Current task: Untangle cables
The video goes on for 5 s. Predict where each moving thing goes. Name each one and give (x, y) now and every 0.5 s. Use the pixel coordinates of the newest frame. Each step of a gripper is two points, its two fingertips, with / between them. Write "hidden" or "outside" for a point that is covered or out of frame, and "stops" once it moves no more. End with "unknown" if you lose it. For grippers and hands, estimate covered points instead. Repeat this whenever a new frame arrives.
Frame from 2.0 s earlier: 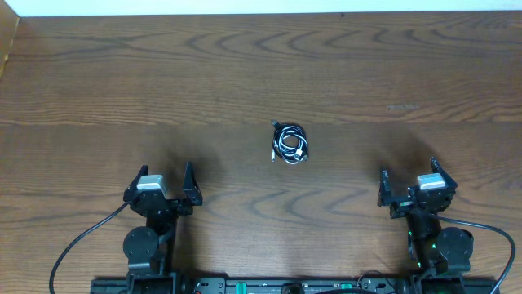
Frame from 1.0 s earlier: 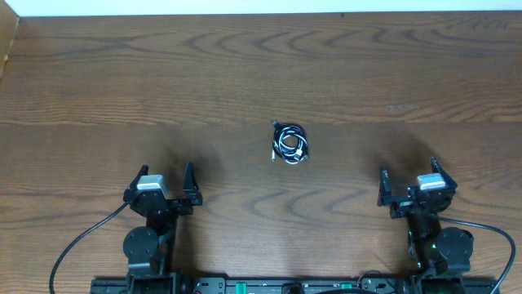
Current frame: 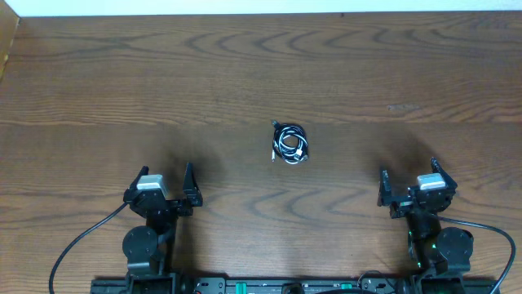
robot's left gripper: (149, 168)/(189, 165) (144, 159)/(185, 152) (147, 174)/(186, 161) (162, 179)/(198, 165) (165, 173)/(202, 161) (192, 179)/(232, 181) (188, 181)/(229, 182) (188, 176)/(228, 177) (156, 174)/(200, 166) (154, 189)/(197, 178) (154, 190)/(196, 178)

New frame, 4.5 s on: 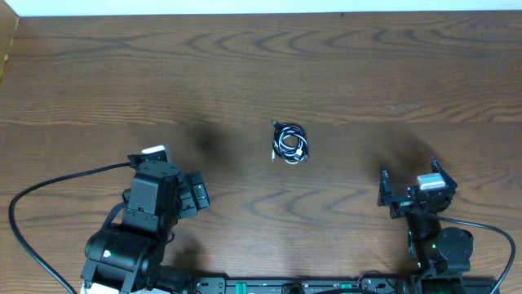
black cable: (290, 140) (290, 140) (290, 140) (290, 140) (290, 140) (290, 140) (290, 140) (291, 142) (307, 162) (325, 182) (333, 193)
white cable: (290, 145) (290, 145) (290, 145) (290, 145) (290, 145) (290, 145) (290, 145) (291, 146) (306, 166) (324, 186) (332, 197)
robot's left gripper: (154, 189)/(197, 178) (154, 190)/(196, 178) (154, 190)/(196, 178) (170, 175)/(211, 166) (219, 127)/(256, 129) (250, 127)/(279, 135) (259, 128)/(286, 136) (273, 138)/(286, 142) (301, 159)/(303, 159) (319, 176)/(321, 176) (329, 188)/(331, 189)
robot's right gripper: (382, 167)/(428, 161) (382, 167)/(428, 161) (382, 167)/(428, 161) (382, 167)/(428, 161) (380, 168)/(426, 161) (375, 172)/(416, 168) (372, 168)/(413, 164) (371, 168)/(412, 163) (362, 171)/(399, 162) (358, 176)/(374, 173) (345, 193)/(351, 194)

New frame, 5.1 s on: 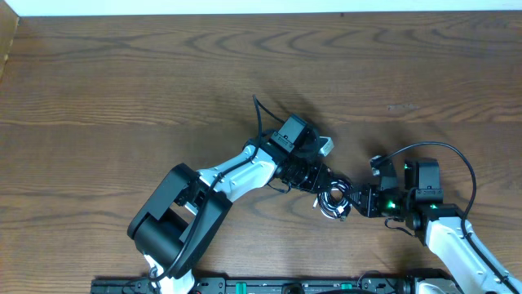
robot's left gripper: (329, 188)/(331, 189) (334, 182)/(337, 182) (318, 183)/(321, 184) (320, 184)/(322, 184) (330, 185)/(332, 186) stops
robot's right gripper: (345, 194)/(349, 194) (349, 196)/(349, 196) (375, 198)/(376, 199) (342, 188)/(347, 188) (346, 191)/(355, 191) (354, 194)/(361, 195) (352, 194)/(357, 195) (354, 193)/(358, 194) (353, 193)/(358, 194) (353, 193)/(357, 194) (351, 194)/(351, 194)

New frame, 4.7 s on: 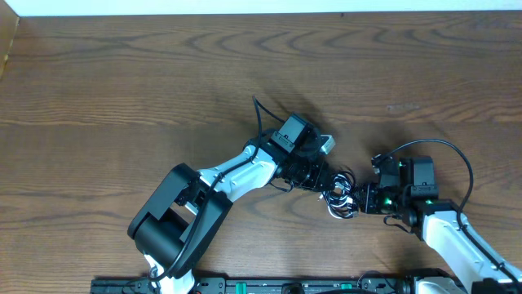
black cable: (340, 192) (332, 185) (324, 178) (306, 177) (284, 179) (280, 179) (280, 179) (289, 184) (310, 192) (327, 193) (326, 186)
white cable: (340, 195) (335, 187) (329, 180) (310, 178) (286, 180) (277, 179) (277, 179) (291, 185) (310, 188) (326, 187) (325, 183)
robot's left gripper: (332, 187)/(335, 187) (320, 187)/(322, 188) (301, 183)/(303, 183) (296, 139)/(298, 140) (278, 154)/(301, 159) (228, 142)/(253, 139) (239, 169)/(261, 161) (255, 174)/(257, 173) (287, 166)/(288, 166) (298, 162)/(299, 163) (273, 145)/(282, 148)
robot's right gripper: (351, 193)/(354, 193) (356, 198)/(356, 198) (370, 193)/(378, 196) (364, 184)/(384, 193) (362, 182)/(383, 192) (362, 182)/(383, 192) (362, 182)/(383, 192) (356, 176)/(378, 186) (325, 168)/(335, 160) (340, 182)/(340, 182) (335, 171)/(335, 171)

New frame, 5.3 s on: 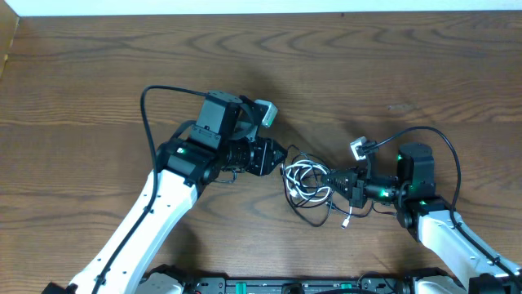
black cable: (315, 186) (314, 192) (314, 185) (308, 181) (300, 185) (303, 189) (303, 182) (306, 185) (310, 186) (313, 185) (314, 185)
white cable: (311, 184) (310, 188) (312, 181) (312, 177) (305, 184) (308, 185) (312, 176) (314, 178) (317, 179) (322, 179) (323, 179)
robot's left gripper: (273, 151)/(286, 154) (294, 169)/(299, 170) (294, 162)/(295, 163) (280, 149)/(292, 154) (285, 166)/(297, 168) (302, 170)/(313, 173) (311, 155)/(320, 158) (304, 170)/(306, 170) (286, 181)/(287, 181) (289, 173)/(299, 174) (295, 166)/(306, 165)
robot's right gripper: (322, 177)/(322, 177) (320, 180)/(320, 180) (325, 182)/(325, 182) (326, 177)/(326, 177) (318, 183)/(318, 183) (318, 187)/(318, 187) (318, 190)/(318, 190) (318, 190)/(318, 190) (339, 183)/(339, 183) (340, 178)/(340, 178) (339, 178)/(339, 178)

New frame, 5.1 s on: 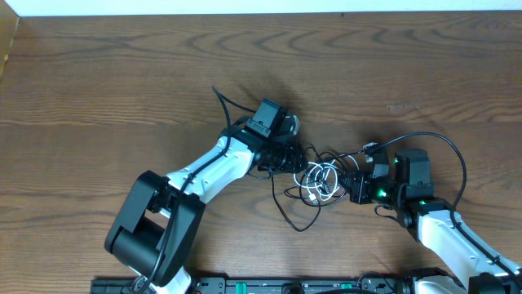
black cable: (314, 185) (319, 184) (331, 179) (322, 172) (301, 158) (299, 170) (280, 160) (278, 157) (277, 167) (279, 170) (287, 172)
white cable: (323, 179) (325, 178) (329, 173) (320, 167) (298, 155) (299, 169) (280, 153) (275, 150) (272, 160) (279, 161) (289, 164)
robot's left gripper: (296, 166)/(308, 165) (301, 173)/(303, 173) (252, 133)/(253, 133) (229, 130)/(235, 129) (260, 161)/(266, 160) (259, 161)/(272, 161) (266, 146)/(278, 148) (273, 147)/(275, 147) (257, 155)/(259, 155) (273, 162)/(274, 162) (284, 163)/(286, 164)
robot's right gripper: (339, 178)/(339, 178) (342, 183)/(342, 183) (357, 189)/(357, 189) (339, 170)/(339, 170) (321, 155)/(321, 155) (313, 157)/(313, 157) (285, 142)/(285, 142) (285, 144)/(285, 144) (369, 157)/(374, 158) (300, 143)/(310, 132) (304, 161)/(311, 151)

